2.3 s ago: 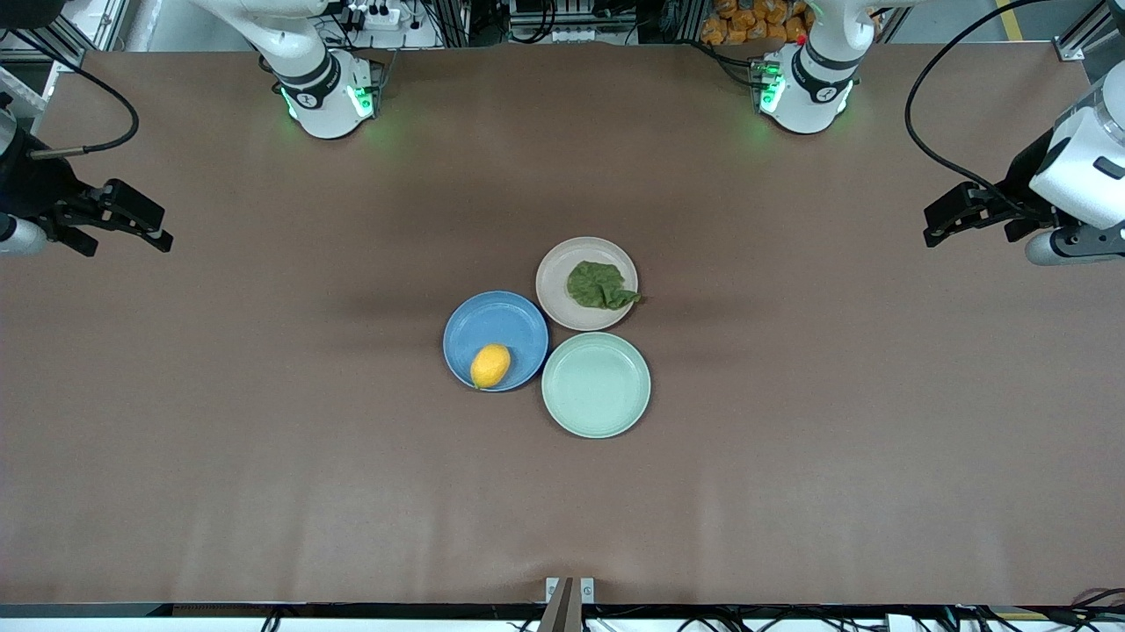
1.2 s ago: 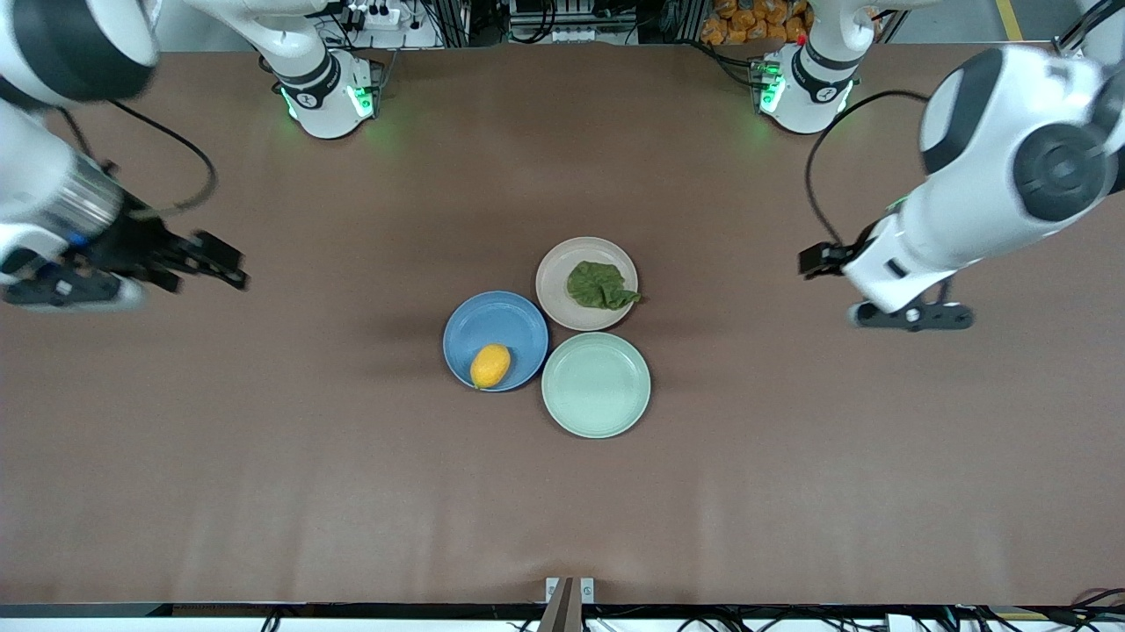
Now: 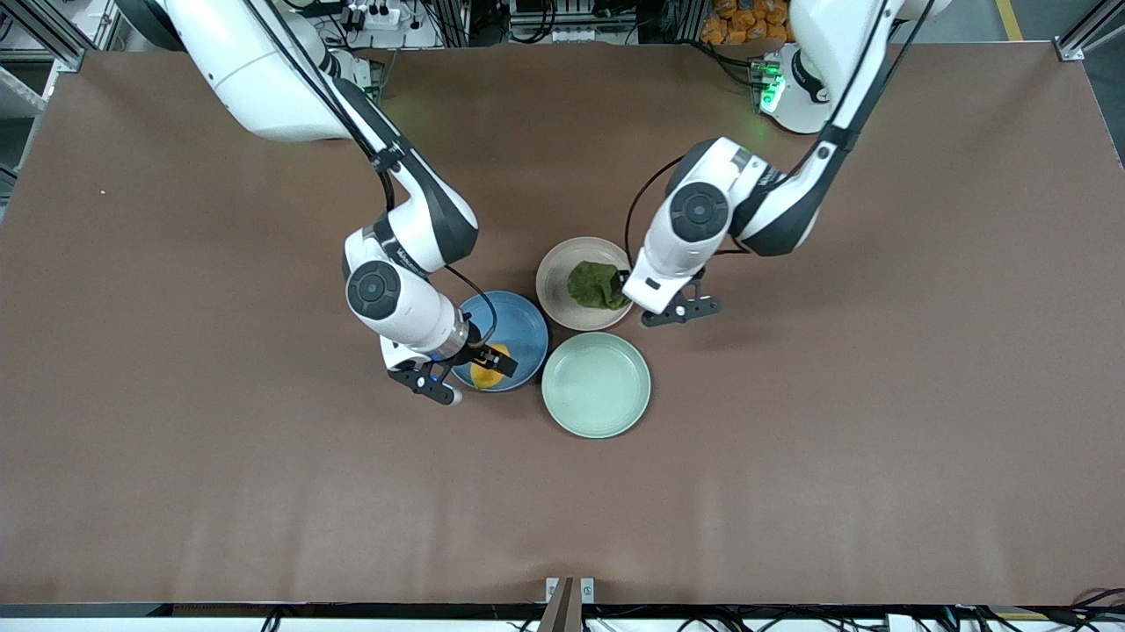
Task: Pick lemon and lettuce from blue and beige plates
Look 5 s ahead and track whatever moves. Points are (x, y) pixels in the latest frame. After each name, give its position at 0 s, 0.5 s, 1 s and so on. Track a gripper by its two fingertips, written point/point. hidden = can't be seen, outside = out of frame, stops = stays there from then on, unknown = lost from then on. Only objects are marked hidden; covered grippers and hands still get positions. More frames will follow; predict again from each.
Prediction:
yellow lemon: (490, 365) (490, 365) (490, 365) (495, 367) (372, 359) (230, 358) (230, 355) (237, 353) (249, 353) stops
robot's left gripper: (627, 293)/(674, 283) (598, 285)/(641, 273) (580, 279)/(623, 267) (582, 289)/(619, 278) (585, 291)/(618, 281) (596, 289)/(600, 288) (588, 292)/(589, 291) (588, 293)/(590, 293) (668, 319)/(670, 318) (746, 341)/(748, 341) (830, 358)/(832, 358)
robot's right gripper: (467, 351)/(508, 369) (472, 351)/(512, 369) (479, 351)/(512, 366) (490, 354)/(516, 365) (361, 345)/(395, 348) (218, 345)/(252, 341) (206, 348)/(236, 342) (229, 343)/(256, 337) (230, 343)/(263, 336) (162, 349)/(209, 334) (69, 314)/(129, 302)

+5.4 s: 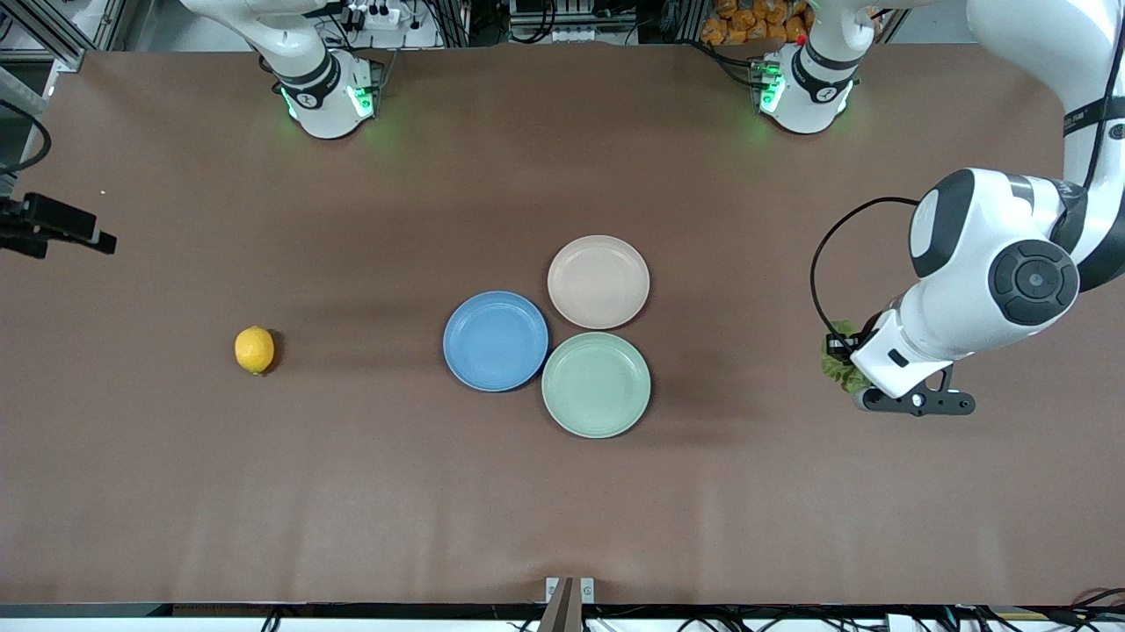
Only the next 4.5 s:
green lettuce leaf: (847, 358) (846, 361) (846, 365) (821, 385) (833, 391) stops
robot's left gripper: (847, 360)/(850, 360) (862, 362)/(865, 362) (844, 369)/(846, 369) (822, 376)/(837, 376) (825, 386)/(878, 387) (851, 356)/(915, 358) (882, 311)/(954, 313) (896, 291)/(972, 292) (905, 277)/(982, 277) (896, 266)/(969, 267)
robot's right gripper: (51, 254)/(114, 249) (68, 213)/(134, 209) (93, 219)/(162, 219) (123, 255)/(192, 253) (153, 261)/(224, 254) (140, 253)/(210, 248) (136, 233)/(206, 228) stops

